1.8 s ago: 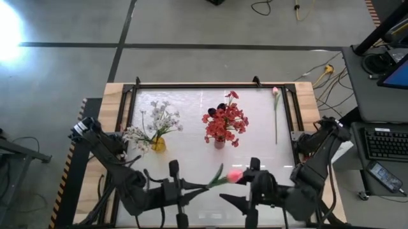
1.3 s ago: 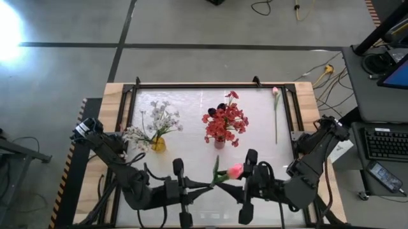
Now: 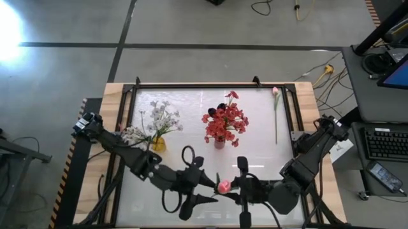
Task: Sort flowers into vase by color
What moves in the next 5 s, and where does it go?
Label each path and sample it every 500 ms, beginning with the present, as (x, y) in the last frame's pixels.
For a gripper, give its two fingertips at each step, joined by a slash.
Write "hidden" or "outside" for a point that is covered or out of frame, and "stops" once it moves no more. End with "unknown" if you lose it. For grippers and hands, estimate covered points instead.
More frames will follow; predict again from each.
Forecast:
pink tulip with green stem: (219, 189) (220, 184) (220, 179) (191, 158) (160, 138) (148, 127) (146, 124) (145, 123) (146, 128) (145, 135) (144, 137)
robot's left gripper: (219, 189)/(217, 201) (226, 180)/(224, 191) (225, 183)/(224, 183) (192, 159)/(192, 159) (164, 138)/(164, 138) (150, 125)/(150, 125) (149, 124)/(149, 124) (148, 121)/(148, 121) (146, 127)/(147, 131) (139, 128)/(141, 139) (138, 129)/(139, 142)
robot's right gripper: (214, 190)/(214, 190) (219, 187)/(219, 187) (218, 187)/(218, 182) (226, 180)/(226, 160) (219, 160)/(221, 140) (209, 130)/(214, 114) (206, 127)/(211, 112) (209, 124)/(216, 111) (223, 108)/(235, 97) (243, 99)/(257, 92) (255, 99)/(268, 93)

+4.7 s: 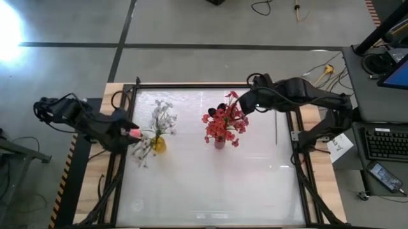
pink tulip with green stem: (276, 113) (276, 113) (276, 113) (275, 113) (274, 113) (270, 112) (268, 77) (247, 54) (208, 53) (172, 101) (167, 102)
robot's left gripper: (139, 129)/(141, 141) (139, 121)/(141, 135) (138, 93)/(147, 104) (148, 100)/(158, 111) (153, 103)/(163, 115) (152, 101)/(162, 113) (144, 97)/(152, 108) (158, 100)/(163, 116) (156, 88)/(159, 103) (160, 88)/(163, 106) (165, 91)/(165, 106)
robot's right gripper: (247, 97)/(261, 91) (261, 100)/(274, 94) (269, 101)/(282, 98) (272, 101)/(280, 101) (273, 109)/(278, 110) (271, 110)/(271, 110) (265, 73)/(265, 73) (251, 51)/(251, 51) (207, 57)/(207, 56) (175, 101)/(175, 100) (168, 104)/(168, 103)

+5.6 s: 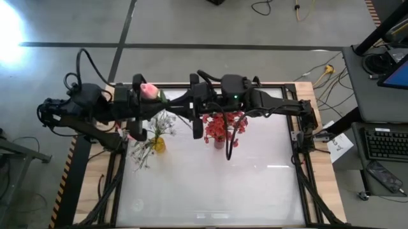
pink tulip with green stem: (164, 104) (142, 102) (133, 113) (144, 120) (151, 124) (154, 125) (157, 120) stops
robot's left gripper: (169, 102)/(169, 102) (148, 102)/(148, 102) (137, 111)/(137, 111) (152, 119)/(152, 119) (154, 121)/(154, 121) (154, 119)/(155, 121) (144, 112)/(146, 122) (129, 95)/(129, 106) (126, 94)/(126, 102) (124, 125)/(115, 138) (116, 154)/(102, 162)
robot's right gripper: (167, 107)/(167, 105) (177, 108)/(177, 91) (181, 100)/(182, 85) (180, 101)/(182, 87) (180, 103)/(182, 90) (181, 110)/(182, 97) (185, 114)/(186, 101) (189, 125)/(189, 112) (201, 121)/(201, 115) (232, 112)/(232, 112) (267, 102)/(267, 102)

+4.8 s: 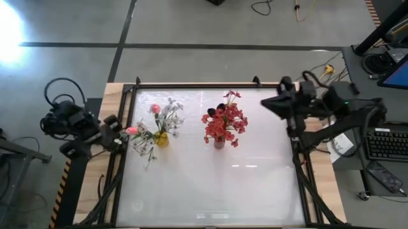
robot's left gripper: (108, 148)/(93, 158) (105, 162)/(90, 168) (114, 167)/(99, 172) (112, 173)/(98, 177) (131, 174)/(119, 180) (138, 175)/(126, 181) (156, 154)/(149, 164) (156, 163)/(149, 172) (159, 159)/(153, 169) stops
robot's right gripper: (258, 102)/(258, 102) (272, 104)/(272, 104) (273, 109)/(273, 109) (276, 113)/(276, 113) (264, 115)/(264, 115) (258, 129)/(258, 129) (259, 125)/(259, 125) (261, 119)/(262, 118) (259, 124)/(259, 124) (254, 142)/(254, 142) (254, 142)/(254, 141)

